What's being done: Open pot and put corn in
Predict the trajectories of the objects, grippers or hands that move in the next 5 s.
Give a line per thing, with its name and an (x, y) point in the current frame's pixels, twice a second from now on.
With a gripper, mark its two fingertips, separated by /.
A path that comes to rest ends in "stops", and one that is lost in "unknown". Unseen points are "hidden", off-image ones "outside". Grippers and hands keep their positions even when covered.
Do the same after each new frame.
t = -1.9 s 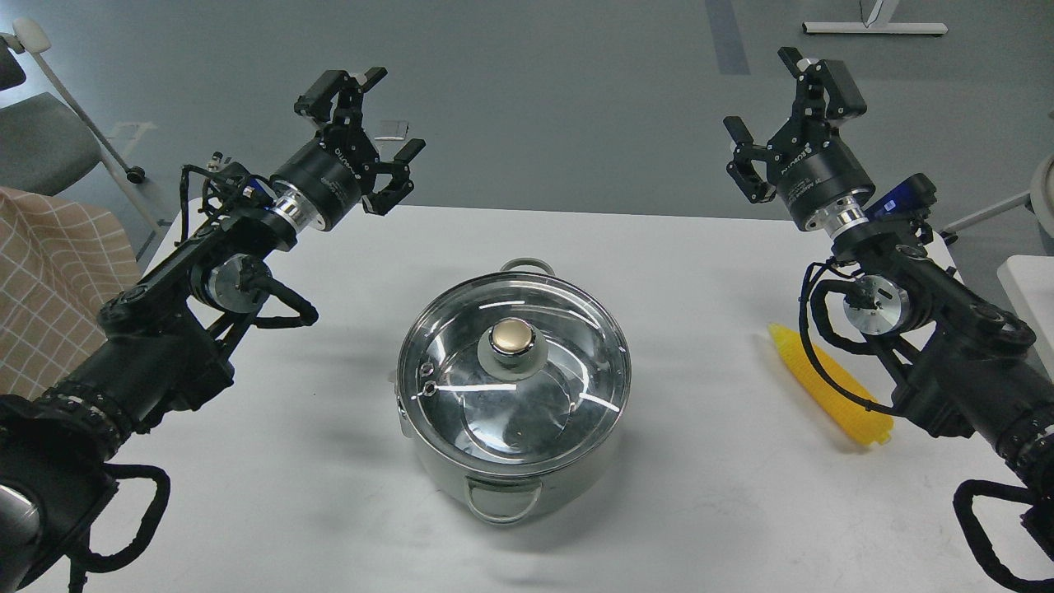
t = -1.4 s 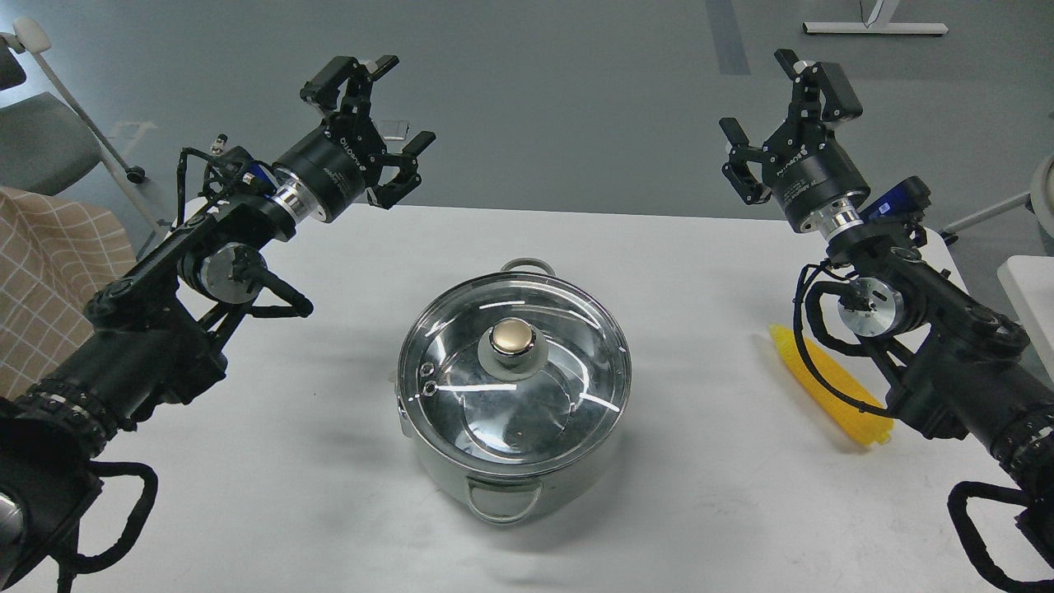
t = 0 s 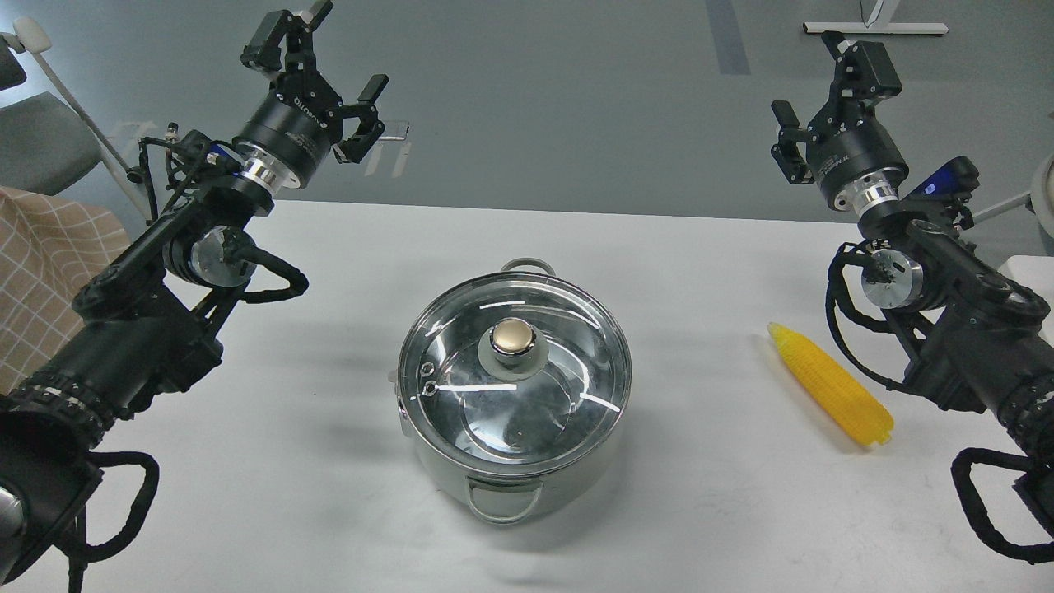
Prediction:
glass pot lid with brass knob: (514, 369) (514, 369) (514, 369) (514, 369) (514, 369) (514, 369) (514, 369) (467, 337) (345, 254) (283, 266) (278, 310)
robot's left gripper: (324, 9)/(379, 76) outside/(403, 14) (526, 46)/(494, 40) (556, 320)/(529, 240) (532, 361)/(505, 293) (542, 362)/(515, 302) (538, 356)/(524, 327) (526, 314)/(525, 313) (401, 197)/(400, 195) (264, 231)/(262, 230) (276, 273)/(273, 272)
robot's right gripper: (823, 39)/(775, 103) (847, 32)/(798, 97) (874, 50)/(824, 114) (877, 78)/(828, 140) (873, 91)/(825, 152) (874, 95)/(826, 155) (872, 97)/(826, 157) (872, 97)/(825, 157) (872, 97)/(825, 157) (867, 101)/(821, 160) (866, 112)/(820, 170)

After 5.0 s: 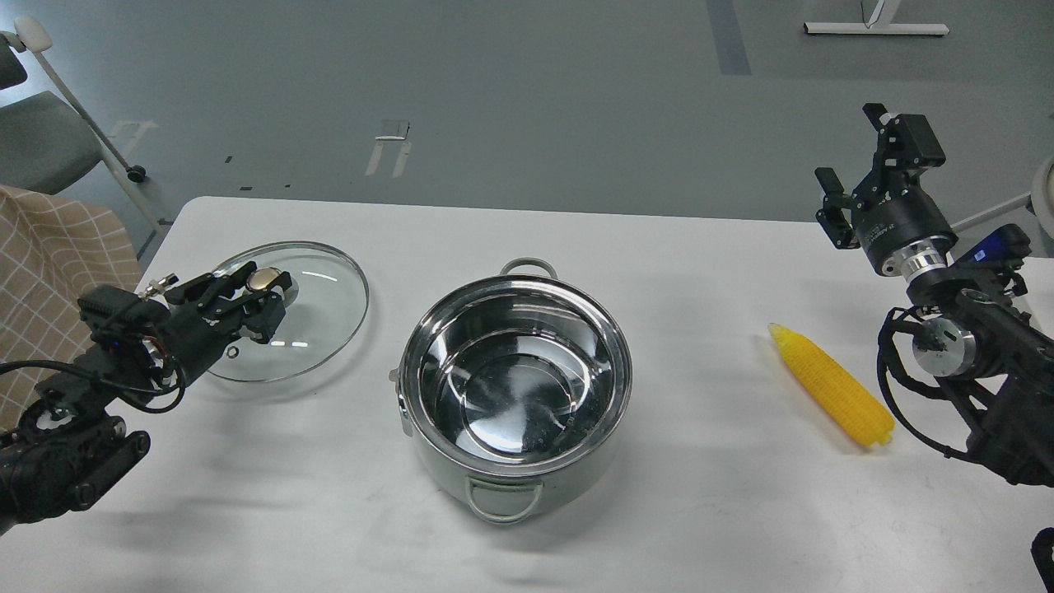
yellow corn cob: (832, 385) (832, 385) (832, 385) (832, 385) (832, 385) (832, 385) (833, 384) (826, 277) (657, 218) (542, 326) (509, 364)
robot's left gripper: (276, 274)/(273, 273) (279, 290)/(264, 287) (295, 304)/(252, 298) (259, 221)/(211, 217) (239, 78)/(242, 129) outside/(282, 44) outside/(280, 45) outside/(284, 41) stops
robot's right gripper: (866, 112)/(820, 170) (865, 114)/(820, 172) (867, 114)/(821, 172) (875, 107)/(830, 167) (846, 203)/(877, 231) (875, 404)/(926, 380) (825, 401)/(830, 399) (832, 332)/(832, 332) (654, 233)/(654, 233) (553, 360)/(553, 360) (527, 403)/(540, 362)

